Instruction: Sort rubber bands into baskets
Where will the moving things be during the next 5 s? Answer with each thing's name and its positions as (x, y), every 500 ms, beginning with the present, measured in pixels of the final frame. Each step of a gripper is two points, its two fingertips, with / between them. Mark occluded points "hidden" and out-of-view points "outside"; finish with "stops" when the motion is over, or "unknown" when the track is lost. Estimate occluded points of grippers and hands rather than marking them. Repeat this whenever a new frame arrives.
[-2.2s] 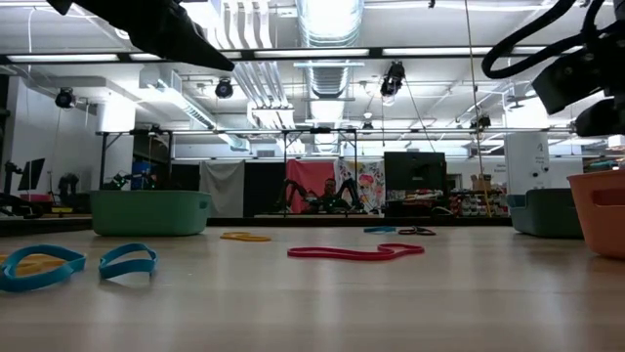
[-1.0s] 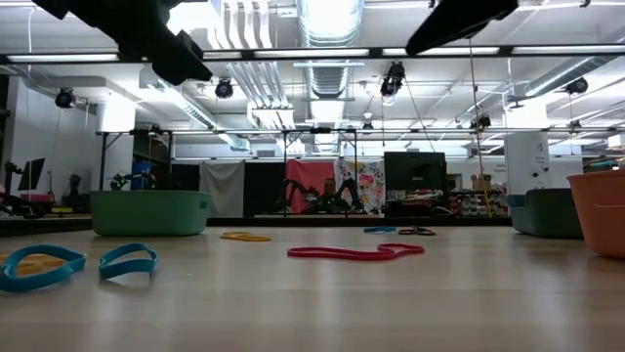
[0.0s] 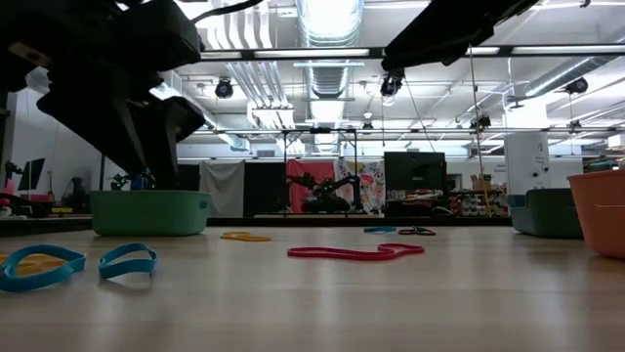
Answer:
blue rubber band: (128, 261) (128, 261) (125, 260) (127, 262) (130, 254) (140, 186) hidden hidden hidden hidden hidden
robot's left gripper: (171, 180)/(143, 173) (171, 227)/(140, 222) (144, 263)/(106, 263) (140, 262)/(126, 262) (146, 233)/(146, 233) (156, 170)/(156, 170) outside outside outside outside outside
robot's right gripper: (386, 56)/(384, 65) (391, 62)/(388, 70) (392, 62)/(388, 71) (395, 69)/(391, 77) (396, 73)/(393, 82) (396, 73)/(393, 81) (395, 71)/(392, 80) (395, 71)/(393, 81) (394, 70)/(392, 81) (394, 70)/(393, 81) (390, 62)/(387, 70)

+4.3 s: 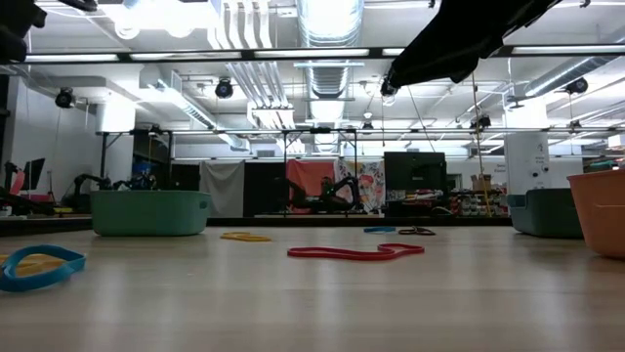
robot's left gripper: outside outside outside outside (153, 31)/(139, 27) (178, 75)/(171, 72) (167, 102)/(162, 102) (174, 94)/(170, 95) (175, 100)/(172, 101) (176, 101)/(174, 103) (181, 101)/(178, 103)
robot's right gripper: (394, 70)/(393, 81) (394, 70)/(393, 81) (387, 8)/(381, 22) outside outside/(362, 7) (348, 22)/(347, 34) (331, 97)/(340, 102) (300, 118)/(310, 120) (260, 164)/(272, 163) (241, 229)/(254, 225) (243, 245)/(255, 240)

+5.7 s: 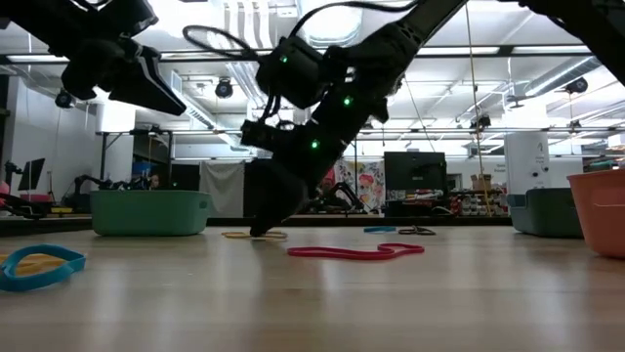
yellow rubber band: (255, 235) (261, 205) (284, 225) (298, 237) (298, 237) (298, 237) (302, 220) (359, 175) (433, 152) (496, 163) (560, 174)
robot's left gripper: (185, 110)/(182, 112) (188, 105)/(185, 107) (188, 104)/(186, 107) (190, 103)/(188, 105) (198, 93)/(196, 96) (199, 93)/(197, 96) (199, 93)/(197, 96) (199, 94)/(197, 96) (199, 94)/(197, 96) (199, 93)/(197, 96) (204, 86)/(202, 88)
robot's right gripper: (255, 231)/(255, 231) (276, 172)/(276, 172) (312, 119)/(312, 119) (315, 140)/(315, 140) (291, 220)/(296, 218) (293, 244)/(298, 242) (298, 222)/(298, 222) (343, 149)/(343, 149) (462, 130)/(462, 130) (518, 148)/(518, 148) (555, 162)/(555, 161)

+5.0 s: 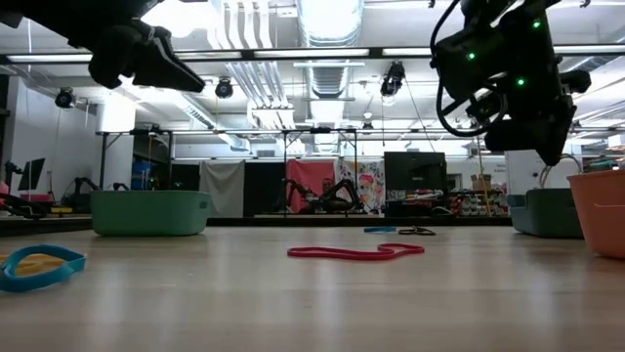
robot's left gripper: (204, 86)/(202, 88) (215, 67)/(215, 69) (219, 66)/(220, 67) (219, 67)/(220, 68) (215, 80)/(215, 80) (232, 63)/(231, 61) (287, 86)/(287, 87) (347, 133)/(349, 136) (368, 180)/(369, 182) (379, 210)/(381, 213) (379, 206)/(383, 207)
robot's right gripper: (555, 162)/(555, 161) (546, 167)/(546, 167) (541, 170)/(544, 167) (517, 172)/(524, 165) (417, 157)/(421, 155) (390, 140)/(392, 139) (395, 102)/(396, 102) (402, 77)/(404, 77) (408, 88)/(409, 88) stops

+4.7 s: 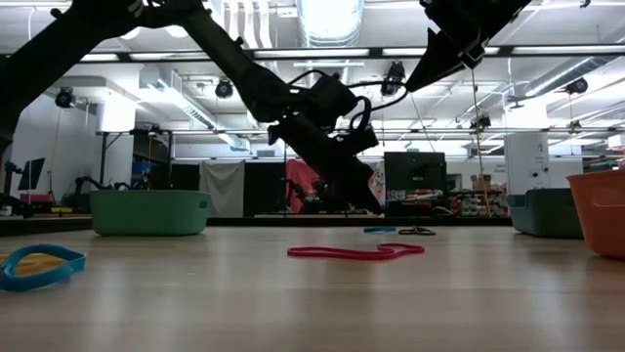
blue rubber band: (380, 230) (380, 230) (380, 230) (380, 230) (380, 230) (380, 230) (380, 230) (380, 230) (373, 230) (362, 231) (350, 231)
robot's left gripper: (379, 209)/(381, 211) (378, 203)/(385, 204) (371, 211)/(378, 211) (376, 209)/(383, 210) (378, 208)/(384, 209) (357, 211)/(358, 211) (286, 154)/(286, 154) (258, 117)/(258, 117) (252, 114)/(252, 114) (253, 119)/(253, 119) (273, 135)/(273, 135)
robot's right gripper: (408, 88)/(409, 88) (408, 88)/(409, 88) (408, 88)/(410, 89) (409, 89)/(410, 89) (409, 89)/(410, 89) (412, 92)/(413, 92) (423, 131)/(426, 132) (394, 178)/(394, 178) (375, 211)/(376, 211) (366, 231)/(366, 231) (333, 182)/(333, 182)

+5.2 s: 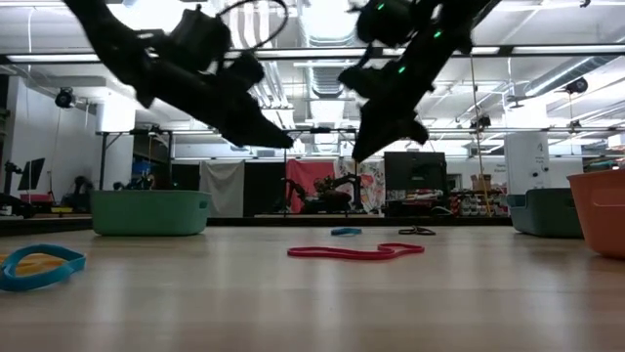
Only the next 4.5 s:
blue rubber band: (346, 232) (346, 232) (346, 232) (345, 230) (331, 202) (260, 127) (183, 70) hidden hidden hidden
robot's left gripper: (292, 146)/(292, 145) (332, 202)/(335, 201) (341, 227)/(344, 228) (345, 236)/(345, 236) (345, 190)/(345, 190) (265, 116)/(264, 116) (62, 44)/(62, 44) outside outside outside
robot's right gripper: (355, 160)/(355, 160) (401, 141)/(401, 141) stops

